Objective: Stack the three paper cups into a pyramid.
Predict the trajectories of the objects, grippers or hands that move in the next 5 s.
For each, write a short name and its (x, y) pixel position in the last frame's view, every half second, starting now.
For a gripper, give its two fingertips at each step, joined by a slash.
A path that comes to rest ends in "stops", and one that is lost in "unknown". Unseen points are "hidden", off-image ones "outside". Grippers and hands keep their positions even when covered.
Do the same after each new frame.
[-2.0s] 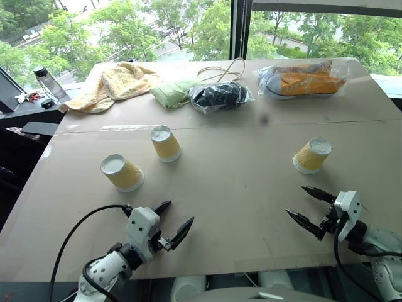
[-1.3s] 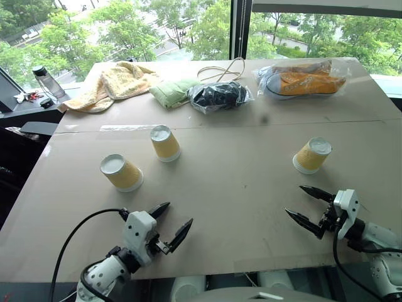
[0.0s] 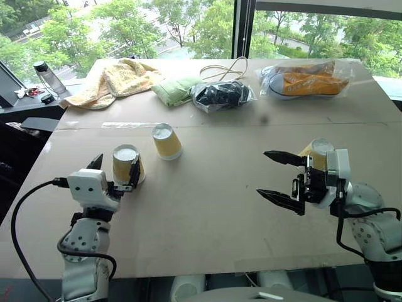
yellow paper cup: (128, 165) (125, 166) (124, 169) (123, 171) (123, 172) (128, 169) (134, 166) (206, 165) (234, 169) (251, 170) (253, 171)
left gripper: (103, 154)/(138, 155) (104, 154)/(139, 155) (90, 161)/(127, 159) (94, 159)/(130, 158) (98, 160)/(133, 158) (107, 158)/(139, 156) (115, 157)/(145, 154) (197, 148)/(220, 160) (231, 150)/(248, 168) (251, 150)/(267, 170) (258, 150)/(273, 176)
right gripper: (263, 153)/(256, 189) (262, 154)/(255, 191) (261, 154)/(255, 191) (262, 154)/(255, 190) (262, 154)/(255, 190) (262, 156)/(256, 192) (263, 157)/(257, 194) (267, 158)/(259, 193) (272, 157)/(263, 192) (294, 159)/(282, 192) (304, 165)/(293, 197)

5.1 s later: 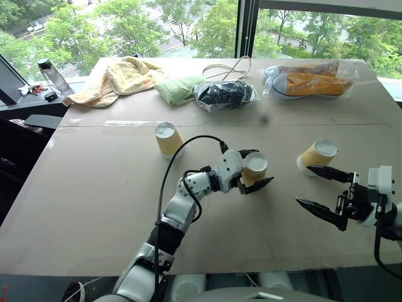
yellow paper cup: (253, 171) (253, 171) (253, 171) (253, 171) (253, 171) (253, 171) (254, 172) (259, 174) (265, 177) stops
yellow paper cup: (166, 142) (166, 142) (167, 141) (168, 140) (170, 140) (178, 140) (196, 144) (215, 157) (233, 170) (236, 173) (235, 174)
left gripper: (259, 150)/(274, 177) (189, 93)/(222, 109) (149, 101)/(184, 109) (152, 119)/(184, 123) (156, 129)/(185, 132) (164, 129)/(188, 134) (183, 133)/(205, 141) (205, 143)/(225, 154) (227, 153)/(244, 168) (234, 155)/(251, 176) (229, 140)/(246, 167)
right gripper: (307, 166)/(295, 198) (310, 164)/(299, 196) (308, 156)/(298, 190) (304, 149)/(293, 182) (301, 143)/(290, 177) (299, 143)/(289, 176) (299, 144)/(289, 177) (301, 148)/(291, 181) (304, 153)/(292, 185) (304, 154)/(292, 185) (310, 150)/(296, 181)

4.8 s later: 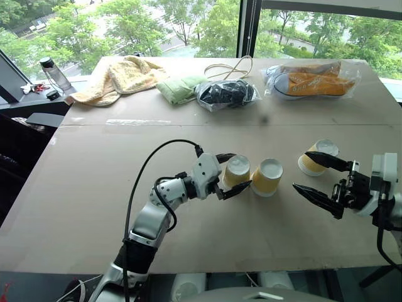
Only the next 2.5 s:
yellow paper cup: (314, 157) (314, 157) (315, 156) (318, 154) (293, 135) (261, 153)
left gripper: (236, 154)/(252, 180) (216, 128)/(231, 158) (192, 136)/(197, 172) (191, 141)/(192, 179) (188, 150)/(189, 188) (187, 154)/(187, 192)
right gripper: (305, 153)/(292, 184) (320, 145)/(302, 172) (340, 141)/(314, 153) (334, 141)/(311, 148) (309, 121)/(285, 132) (273, 133)/(251, 154)

